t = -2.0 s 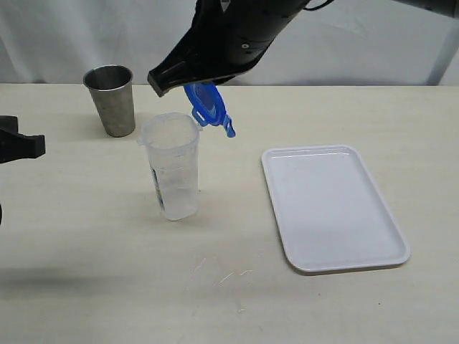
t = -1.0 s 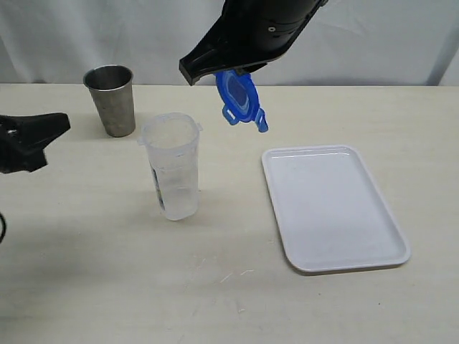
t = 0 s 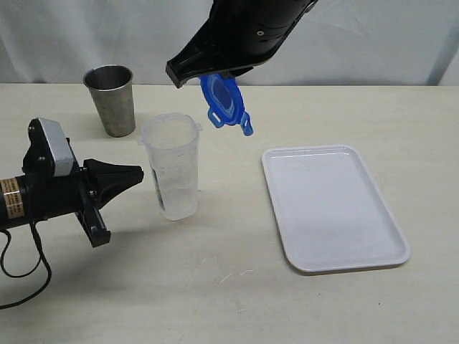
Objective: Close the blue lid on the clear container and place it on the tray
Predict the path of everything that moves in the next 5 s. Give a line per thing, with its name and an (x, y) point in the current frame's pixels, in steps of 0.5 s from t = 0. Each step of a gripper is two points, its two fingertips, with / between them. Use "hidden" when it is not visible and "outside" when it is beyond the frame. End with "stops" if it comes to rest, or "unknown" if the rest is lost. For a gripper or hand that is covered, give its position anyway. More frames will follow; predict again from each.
blue lid: (223, 97) (221, 95) (219, 94) (214, 93) (206, 92) (209, 79) (220, 67) (217, 85) (212, 100) (206, 107) (196, 96)
robot's left gripper: (144, 175)/(144, 175) (147, 173)/(147, 173) (147, 171)/(147, 171) (148, 169)/(148, 169) stops
robot's right gripper: (223, 71)/(226, 69) (219, 77)/(222, 76) (213, 59)/(216, 57) (205, 58)/(208, 56) (195, 73)/(198, 71) (197, 49)/(200, 47) (211, 48)/(215, 45) (217, 42)/(220, 39) (201, 80)/(204, 78) (197, 77)/(200, 75) (186, 71)/(189, 69)

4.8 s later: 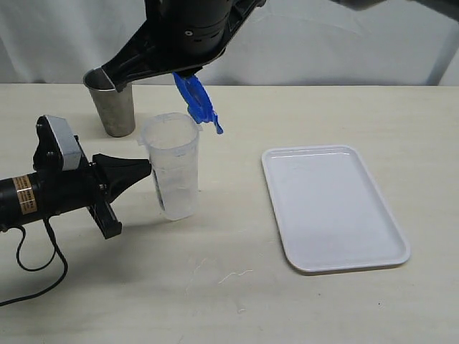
blue lid: (195, 97) (197, 95) (196, 95) (209, 102) (202, 107) (186, 107) (186, 120) (174, 125) (169, 130) (171, 130) (172, 127)
robot's right gripper: (185, 69)/(188, 67) (189, 68)/(192, 66) (189, 69)/(192, 66) (200, 74)/(203, 72) (190, 83)/(193, 81) (168, 83)/(171, 81) (160, 106)/(163, 104) (140, 116)/(143, 114) (131, 131)/(134, 129) (131, 138)/(134, 136) (126, 141)/(137, 135)

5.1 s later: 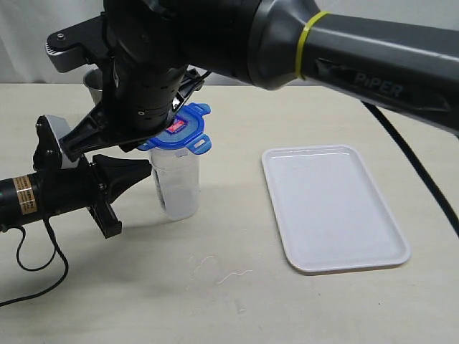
robot's right gripper: (124, 142)/(140, 133) (102, 98)/(123, 88) (227, 68)/(231, 66) (209, 110)/(212, 109) (205, 133)/(208, 132) (196, 144)/(199, 143) (217, 121)/(220, 120) (209, 143)/(211, 142) (202, 145)/(205, 144) (198, 147)/(201, 146) (213, 145)/(215, 144)

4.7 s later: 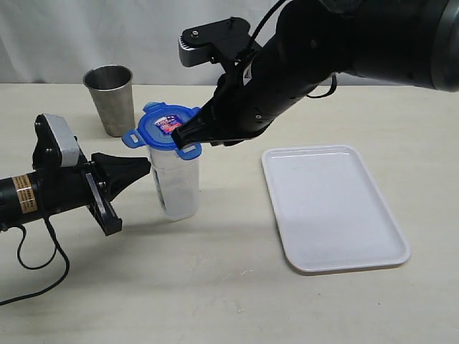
robot's left gripper: (150, 166)/(150, 166) (150, 166)/(150, 166) (150, 165)/(150, 165) (150, 165)/(150, 165) (149, 164)/(150, 165) (137, 147)/(161, 180) (139, 150)/(163, 185) (154, 153)/(180, 189) (173, 150)/(194, 184) (181, 156)/(199, 186) (178, 155)/(196, 186)
robot's right gripper: (212, 137)/(215, 136) (204, 151)/(207, 150) (199, 151)/(202, 150) (221, 145)/(224, 143) (176, 101)/(192, 95) (164, 119)/(182, 111) (164, 132)/(182, 123) (162, 133)/(180, 125) (162, 135)/(180, 127) (162, 137)/(180, 129) (157, 128)/(180, 115)

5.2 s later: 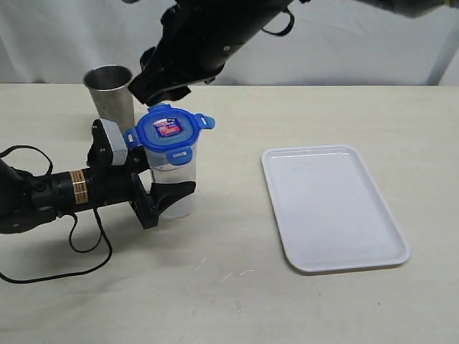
blue lid: (168, 129) (169, 123) (170, 120) (169, 123) (165, 126) (160, 129) (158, 124) (158, 122) (162, 125) (161, 127) (158, 126)
robot's left gripper: (179, 156)/(196, 186) (185, 154)/(200, 187) (187, 147)/(201, 181) (186, 151)/(200, 185) (181, 155)/(195, 187) (179, 156)/(194, 187) (185, 148)/(200, 179) (186, 148)/(200, 179) (185, 150)/(199, 181) (181, 156)/(196, 186) (177, 158)/(193, 187)
robot's right gripper: (144, 97)/(169, 78) (170, 102)/(181, 71) (168, 142)/(165, 111) (186, 165)/(183, 135) (178, 171)/(175, 144) (164, 174)/(164, 140) (156, 162)/(158, 125) (165, 145)/(169, 109) (170, 159)/(170, 127) (171, 165)/(168, 137) (168, 166)/(165, 141)

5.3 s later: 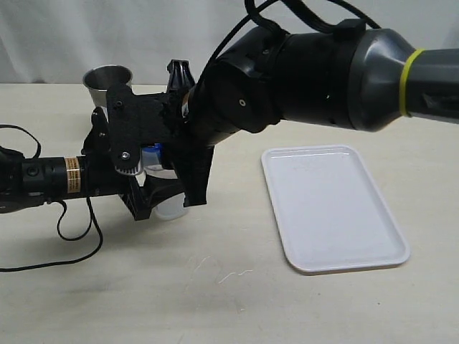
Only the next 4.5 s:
clear plastic container: (164, 167) (159, 164) (162, 167) (168, 163) (171, 161) (171, 164) (172, 161) stops
robot's left gripper: (176, 157)/(192, 185) (170, 152)/(188, 179) (171, 153)/(189, 180) (182, 150)/(197, 179) (184, 146)/(199, 176) (181, 152)/(196, 181) (182, 148)/(198, 178) (184, 145)/(199, 176) (184, 147)/(199, 179) (184, 148)/(198, 181)
robot's right gripper: (166, 168)/(163, 143) (150, 164)/(148, 142) (153, 168)/(150, 138) (167, 165)/(165, 128) (170, 155)/(169, 117) (173, 157)/(170, 131) (170, 160)/(174, 116) (150, 87)/(180, 48) (181, 78)/(204, 74) (181, 118)/(207, 111)

